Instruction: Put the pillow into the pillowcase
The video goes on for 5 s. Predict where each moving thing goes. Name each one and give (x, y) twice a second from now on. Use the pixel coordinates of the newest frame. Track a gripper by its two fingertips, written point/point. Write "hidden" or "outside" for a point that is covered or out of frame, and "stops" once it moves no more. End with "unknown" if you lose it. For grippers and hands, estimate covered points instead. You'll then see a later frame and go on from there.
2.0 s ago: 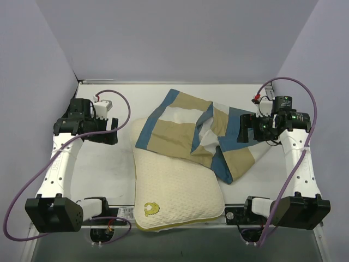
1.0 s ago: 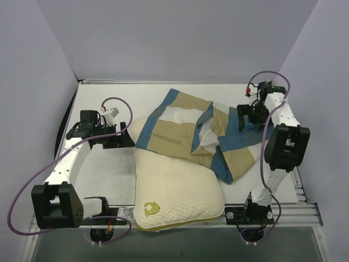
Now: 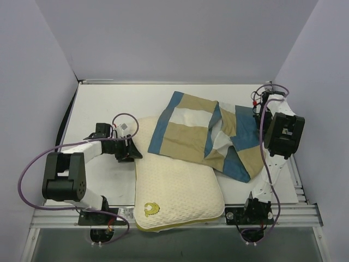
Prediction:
cream pillow with yellow edge: (176, 172) (135, 139) (125, 132) (120, 136) (99, 136) (99, 136) (99, 136) (101, 137) (108, 139) (115, 141) (114, 144)
blue, tan and white checked pillowcase: (212, 134) (219, 127) (220, 124) (220, 126) (223, 123) (224, 123) (221, 132) (217, 147) stops
robot's left gripper: (135, 159)/(142, 156) (111, 113)/(112, 113) (119, 102)/(133, 108) (123, 139)/(133, 148) (101, 130)/(111, 141) (104, 121)/(116, 127) (102, 120)/(116, 122) (114, 121)/(126, 125) (123, 126)/(132, 135) (136, 119)/(141, 130) (142, 130)/(142, 130)
robot's right gripper: (262, 140)/(263, 140) (270, 123)/(271, 123) (246, 119)/(263, 113) (241, 142)/(253, 141) (253, 128)/(264, 125) (205, 114)/(213, 110) (195, 140)/(202, 134) (206, 151)/(214, 141) (218, 146)/(227, 141) stops

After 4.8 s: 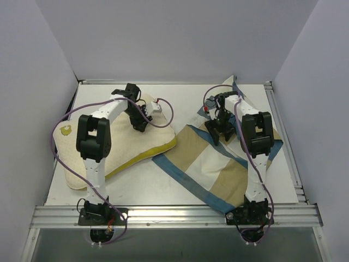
cream pillow with yellow edge: (115, 142) (112, 147) (109, 151) (111, 154) stops
blue, tan and white checked pillowcase: (219, 149) (215, 147) (210, 146) (212, 145) (214, 144) (215, 143) (216, 142) (225, 139) stops
robot's left gripper: (143, 127)/(144, 132) (131, 122)/(131, 122) (134, 140)/(134, 140) (140, 148)/(140, 148) stops
robot's right gripper: (216, 145)/(226, 141) (207, 141)/(215, 140) (206, 130)/(214, 128) (225, 132)/(234, 128) (222, 135)/(232, 130) (227, 136)/(229, 135) (261, 107)/(263, 106) (273, 115)/(293, 111) (215, 134)/(224, 129) (211, 141)/(215, 139) (207, 137)/(212, 135)

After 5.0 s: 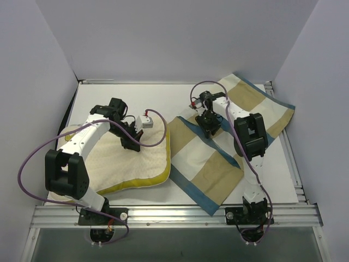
cream pillow with yellow edge: (112, 156) (112, 156) (123, 152) (138, 156) (148, 157) (148, 160) (149, 158) (150, 149) (151, 145) (150, 144) (153, 136)
blue, tan and white checked pillowcase: (225, 139) (226, 140) (220, 141) (214, 142) (212, 143) (208, 145) (208, 144) (209, 140) (210, 138) (210, 137) (213, 132)
robot's left gripper: (140, 150)/(140, 150) (140, 149)/(140, 149) (141, 148)/(141, 148) (161, 156)/(161, 156) (170, 160)/(170, 160) (176, 158)/(176, 158) (186, 144)/(186, 144) (175, 130)/(183, 139) (185, 150)/(184, 168) (183, 151)/(184, 164) (179, 143)/(179, 143)
robot's right gripper: (207, 138)/(213, 135) (212, 139)/(216, 137) (210, 138)/(211, 138) (200, 133)/(201, 133) (203, 130)/(204, 130) (202, 129)/(204, 129) (202, 137)/(203, 137) (208, 142)/(215, 141) (212, 156)/(220, 155) (211, 158)/(213, 158) (210, 152)/(211, 152)

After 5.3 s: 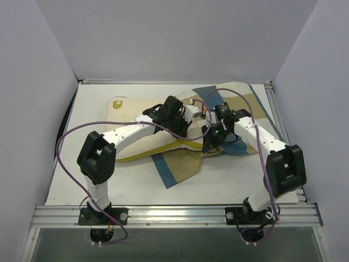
cream pillow with yellow edge: (156, 127) (159, 127) (160, 126) (163, 123) (169, 118) (166, 120) (153, 127) (149, 131) (150, 131) (157, 125) (165, 116)
blue, tan and white checked pillowcase: (216, 128) (218, 127) (218, 127) (219, 126) (221, 124) (218, 121) (206, 112) (203, 113) (204, 112) (212, 112) (222, 121)
robot's left gripper: (186, 136)/(186, 136) (192, 135)/(192, 135) (192, 131)/(192, 131) (197, 127)/(197, 127) (191, 131)/(202, 130) (158, 133)/(163, 142) (157, 142)/(164, 153) (175, 133)/(182, 147) (178, 134)/(180, 137) (184, 125)/(184, 125) (188, 129)/(188, 129)
robot's right gripper: (203, 152)/(204, 151) (205, 144)/(206, 143) (204, 146)/(206, 146) (202, 143)/(203, 142) (218, 146)/(228, 147) (214, 146)/(224, 147) (205, 129)/(215, 130) (208, 143)/(218, 149) (199, 138)/(202, 140) (195, 146)/(197, 146) (196, 152)/(199, 153)

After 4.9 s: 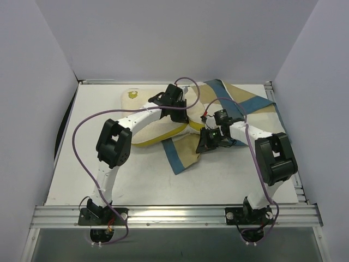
cream pillow with yellow edge: (164, 116) (166, 117) (167, 117) (167, 117) (171, 119) (156, 143) (154, 144) (153, 140) (152, 137) (156, 135) (159, 140)
blue, tan and white checked pillowcase: (222, 121) (223, 121) (223, 122) (222, 122) (225, 127) (189, 111) (181, 111) (179, 110) (182, 110) (189, 112) (185, 112)
robot's left gripper: (188, 121)/(188, 121) (181, 127)/(191, 130) (172, 128)/(179, 141) (171, 134)/(171, 134) (178, 134)/(178, 134) (174, 140)/(184, 143) (189, 123)/(200, 135) (184, 128)/(184, 128) (182, 124)/(182, 124) (186, 105)/(186, 105) (185, 113)/(192, 116)
robot's right gripper: (196, 152)/(197, 153) (214, 133)/(219, 134) (211, 132)/(217, 130) (206, 131)/(207, 131) (202, 136)/(203, 136) (190, 128)/(198, 128) (211, 127)/(225, 132) (207, 125)/(220, 131) (192, 142)/(193, 143) (194, 150)/(194, 151) (203, 154)/(204, 154)

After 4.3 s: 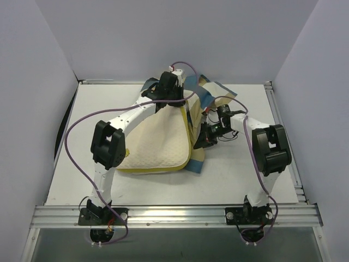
cream pillow with yellow edge: (155, 134) (158, 139) (160, 144) (162, 148) (179, 140) (191, 133) (189, 134) (188, 135) (190, 132) (192, 130) (189, 126)
blue, tan and white checked pillowcase: (190, 112) (187, 112) (183, 113) (179, 113) (173, 109) (170, 107) (171, 108) (171, 109) (171, 106) (169, 105) (163, 105)
robot's left gripper: (184, 103)/(184, 103) (187, 113)/(187, 113) (182, 123)/(191, 130) (134, 130)/(141, 133) (169, 146)/(175, 150) (138, 121)/(151, 126) (138, 130)/(148, 136) (152, 130)/(156, 134) (159, 127)/(159, 127) (165, 115)/(165, 115) (150, 142)/(153, 153)
robot's right gripper: (194, 149)/(195, 149) (199, 153)/(200, 153) (213, 140)/(221, 144) (189, 152)/(199, 150) (221, 123)/(232, 125) (184, 150)/(198, 138) (187, 149)/(189, 148) (186, 149)/(188, 147) (183, 146)/(185, 146) (177, 128)/(179, 129) (175, 120)/(177, 120)

